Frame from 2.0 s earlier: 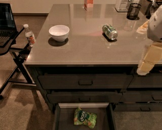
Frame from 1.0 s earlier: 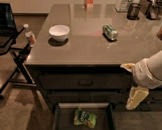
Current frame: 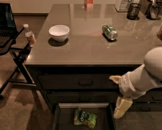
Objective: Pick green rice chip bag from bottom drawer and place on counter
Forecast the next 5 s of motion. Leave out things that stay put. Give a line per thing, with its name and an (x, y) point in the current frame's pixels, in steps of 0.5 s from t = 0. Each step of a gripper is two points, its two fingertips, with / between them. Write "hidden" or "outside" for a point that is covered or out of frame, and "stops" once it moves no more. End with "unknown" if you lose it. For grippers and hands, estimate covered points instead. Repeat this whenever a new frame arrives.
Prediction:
robot gripper with cream fingers: (110, 78)/(115, 117) (105, 88)/(108, 124) (104, 98)/(104, 129) (105, 98)/(102, 129) (106, 99)/(101, 129) (104, 99)/(98, 127) (101, 100)/(96, 128) (97, 103)/(94, 128) (97, 104)/(94, 128) (96, 106)/(92, 129) (95, 108)/(90, 129)

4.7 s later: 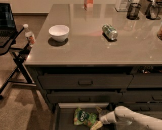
green rice chip bag: (85, 118) (85, 118) (85, 118) (85, 118) (85, 118) (83, 120) (83, 120) (83, 121) (83, 121) (86, 122) (89, 121)
robot gripper with cream fingers: (96, 107)/(91, 129) (95, 109)/(90, 129) (94, 109)/(88, 129) (92, 110)/(86, 129) (91, 111)/(84, 129) (88, 114)/(84, 126) (87, 116)/(85, 123) (87, 117)/(85, 122) (87, 117)/(85, 122) (89, 118)/(88, 123) (93, 118)/(92, 124)

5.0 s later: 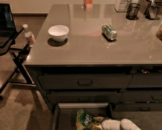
green rice chip bag: (89, 121) (92, 117) (96, 109) (97, 107) (97, 102) (101, 100) (105, 99) (107, 99) (111, 89) (114, 83) (117, 81)
robot gripper with cream fingers: (93, 118)/(92, 124) (98, 115)/(96, 120) (103, 107)/(101, 113) (102, 105)/(101, 111) (102, 99)/(101, 104) (106, 95)/(105, 100) (110, 96)/(110, 100) (112, 95)/(113, 100) (116, 85)/(117, 90) (119, 79)/(120, 84) (122, 77)/(123, 82)

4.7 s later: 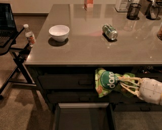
green rice chip bag: (114, 83) (118, 80) (123, 66) (128, 52) (122, 46) (114, 39) (103, 37) (93, 36) (90, 37) (89, 38) (89, 38)
robot gripper with cream fingers: (119, 79)/(120, 84) (124, 77)/(125, 81) (129, 61)/(130, 66) (133, 46)/(135, 52) (127, 40)/(129, 46) (118, 33)/(120, 38) (107, 30)/(108, 35) (98, 28)/(97, 32) (95, 29)/(94, 33) (94, 32)/(93, 35) (94, 32)/(93, 35)

